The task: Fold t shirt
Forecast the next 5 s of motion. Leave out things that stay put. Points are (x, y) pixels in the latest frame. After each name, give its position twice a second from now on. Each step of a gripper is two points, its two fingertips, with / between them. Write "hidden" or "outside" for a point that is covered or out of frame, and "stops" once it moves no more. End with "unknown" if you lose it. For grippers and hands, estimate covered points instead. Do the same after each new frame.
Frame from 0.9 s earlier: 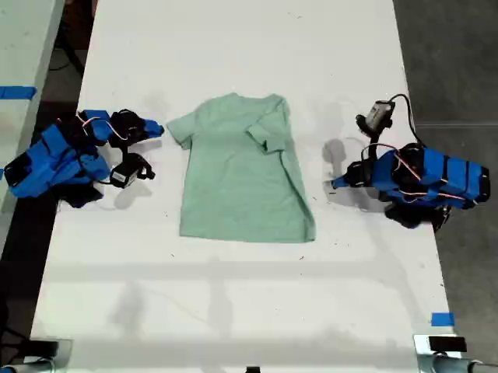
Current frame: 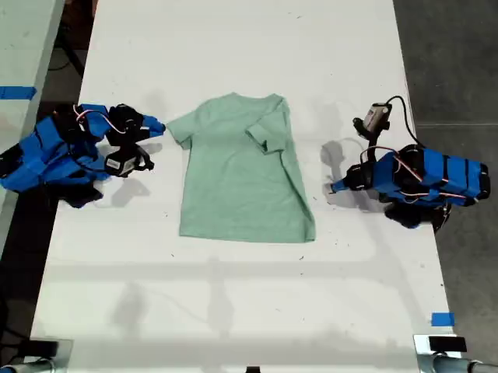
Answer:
robot's left gripper: (163, 135)/(163, 135) (171, 114)/(187, 108) (169, 130)/(187, 126) (170, 136)/(186, 133) (170, 138)/(171, 138) (190, 112)/(191, 112) (228, 125)/(243, 124) (195, 106)/(211, 100) (167, 151)/(169, 150) (167, 160)/(171, 156) (166, 146)/(169, 141)

